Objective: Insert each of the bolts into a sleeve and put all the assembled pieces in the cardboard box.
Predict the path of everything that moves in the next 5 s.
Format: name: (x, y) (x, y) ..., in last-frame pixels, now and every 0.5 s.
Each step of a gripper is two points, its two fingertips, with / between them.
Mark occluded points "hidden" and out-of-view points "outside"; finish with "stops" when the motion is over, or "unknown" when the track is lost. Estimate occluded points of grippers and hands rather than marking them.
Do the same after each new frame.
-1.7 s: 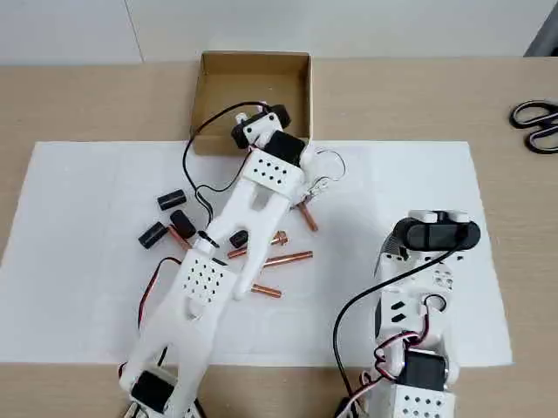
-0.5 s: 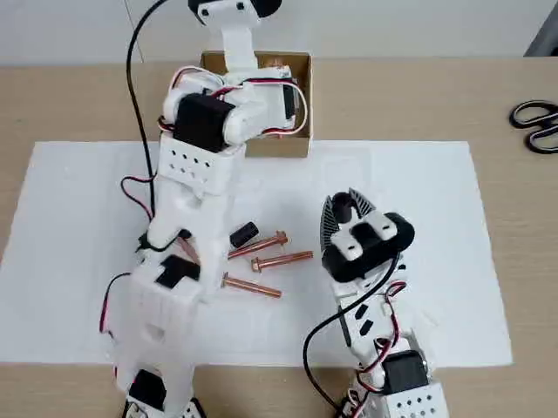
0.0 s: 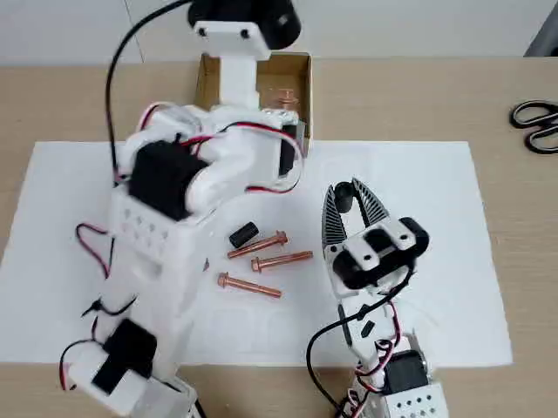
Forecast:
copper bolt: (282, 116) (295, 122) (307, 129) (312, 138) (310, 145) (312, 145) (321, 152) (324, 159) (320, 166) (325, 193) hidden
black sleeve: (344, 197) (338, 197) (333, 198) (328, 196) (326, 192) (326, 192) hidden hidden hidden hidden hidden
left gripper: (277, 110)/(289, 111) (286, 117)/(307, 119) (295, 124)/(324, 127) (300, 134)/(330, 136) (301, 141)/(327, 142) (303, 140)/(329, 141) (313, 147)/(337, 149) (316, 153)/(340, 156) (312, 159)/(335, 162) (316, 184)/(344, 192) (260, 183)/(281, 189)
right gripper: (330, 185)/(354, 179) (325, 187)/(349, 180) (320, 189)/(344, 182) (315, 188)/(338, 179) (312, 183)/(334, 173) (313, 183)/(335, 173) (312, 186)/(335, 176) (312, 188)/(335, 179) (312, 188)/(336, 179) (313, 186)/(336, 177) (330, 184)/(351, 175)

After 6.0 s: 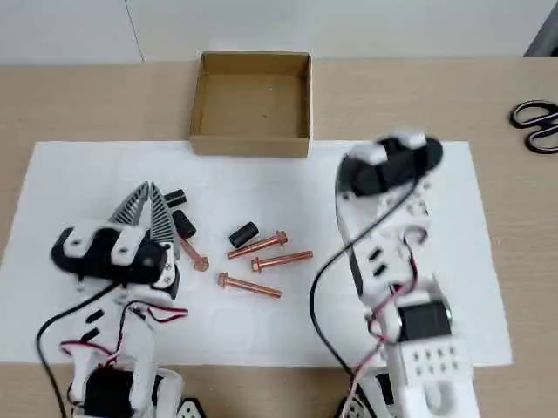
copper bolt: hidden hidden hidden hidden hidden hidden hidden (284, 104) hidden (297, 105) (297, 105)
left gripper: (146, 182)/(153, 183) (146, 182)/(153, 183) (146, 182)/(153, 183) (146, 182)/(153, 183) (153, 185)/(159, 186) (153, 185)/(159, 186) (153, 185)/(159, 186) (126, 189)/(132, 190) (56, 212)/(61, 211) (0, 256)/(0, 253) (0, 273)/(0, 269)
right gripper: (363, 179)/(383, 172) (312, 122)/(330, 117) (281, 92)/(297, 87) (269, 98)/(285, 93) (269, 106)/(285, 101) (268, 107)/(287, 101) (273, 108)/(296, 102) (277, 107)/(305, 100) (243, 121)/(271, 111) (171, 165)/(197, 148) (168, 192)/(194, 179)

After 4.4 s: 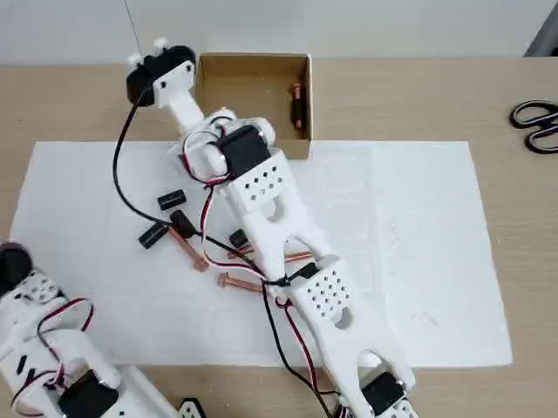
black sleeve: (243, 234) (243, 234) (243, 234) (243, 234) (243, 234) (243, 234) (243, 234) (242, 235) (242, 235) (246, 229) (276, 195)
left gripper: (0, 246)/(0, 243) (0, 272)/(0, 267) stops
right gripper: (180, 153)/(208, 137) (166, 188)/(193, 174) (190, 193)/(217, 185) (217, 194)/(245, 192) (219, 213)/(247, 216) (226, 217)/(252, 234) (230, 219)/(254, 236) (233, 226)/(254, 241) (234, 227)/(250, 241) (241, 220)/(256, 232) (271, 185)/(287, 198)

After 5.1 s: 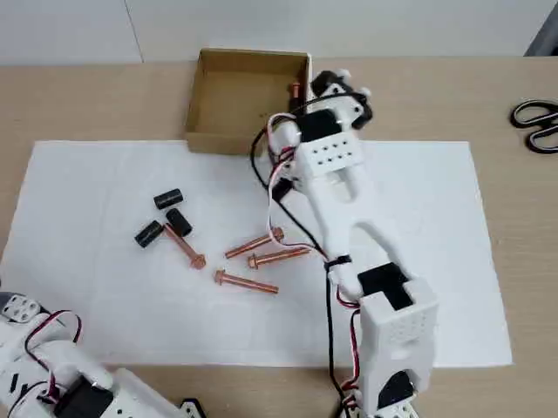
black sleeve: (282, 188) (329, 221) (329, 196) (328, 201) (330, 204) (335, 203) (338, 202) (337, 204) (327, 187) (326, 158) (346, 168)
left gripper: (0, 275)/(0, 271) (0, 275)/(0, 271) (0, 275)/(0, 271) (0, 275)/(0, 271) (0, 275)/(0, 271) (0, 275)/(0, 271) (0, 275)/(0, 271) (0, 275)/(0, 271) (31, 262)/(36, 259) (70, 245)/(78, 243) (105, 225)/(114, 225)
right gripper: (277, 179)/(293, 191) (321, 213)/(339, 219) (320, 191)/(338, 190) (319, 197)/(337, 195) (320, 201)/(338, 197) (326, 199)/(343, 196) (329, 199)/(347, 196) (328, 201)/(345, 198) (317, 185)/(336, 181) (315, 160)/(336, 154) (335, 174)/(356, 167)

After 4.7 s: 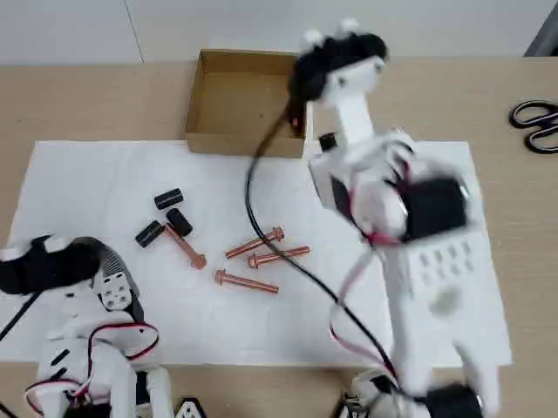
black sleeve: (330, 146) (357, 183) (429, 212) (438, 222) (437, 223) (433, 222) (427, 221) (391, 219) (334, 196) (334, 191) (328, 194)
copper bolt: (255, 243) (255, 243) (255, 243) (255, 243) (255, 243) hidden hidden hidden (224, 116) (256, 87) (276, 111)
left gripper: (82, 239)/(90, 239) (120, 216)/(130, 216) (184, 220)/(196, 225) (233, 220)/(247, 240) (252, 226)/(264, 247) (256, 225)/(266, 242) (259, 221)/(267, 233) (260, 209)/(268, 217) (218, 108)/(234, 112) (248, 80)/(273, 83) (267, 104)/(292, 107)
right gripper: (318, 151)/(340, 143) (346, 190)/(367, 183) (418, 217)/(439, 216) (428, 226)/(449, 226) (426, 227)/(447, 227) (422, 226)/(443, 226) (417, 225)/(438, 224) (381, 222)/(402, 217) (320, 193)/(344, 185) (320, 187)/(344, 178) (314, 190)/(337, 182)

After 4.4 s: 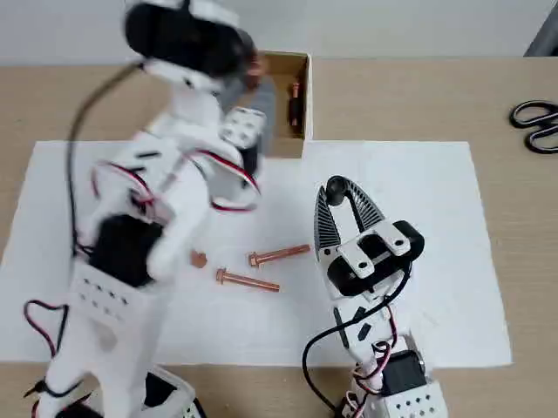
black sleeve: (336, 191) (330, 194) (323, 197) (317, 199) (318, 196) (316, 196) (316, 196) hidden hidden hidden (317, 198)
copper bolt: (252, 83) (272, 106) (292, 130) (312, 153) (315, 153) (325, 163) (325, 169) (325, 174) (315, 171) (314, 183) (320, 181)
left gripper: (244, 75)/(269, 78) (263, 99)/(288, 102) (282, 123)/(308, 125) (302, 147)/(328, 149) (306, 144)/(331, 148) (317, 151)/(341, 158) (318, 156)/(342, 164) (319, 159)/(343, 170) (306, 160)/(333, 167) (303, 159)/(335, 175) (308, 173)/(343, 201)
right gripper: (322, 186)/(345, 178) (315, 190)/(339, 181) (309, 193)/(332, 185) (303, 196)/(325, 189) (303, 192)/(327, 184) stops

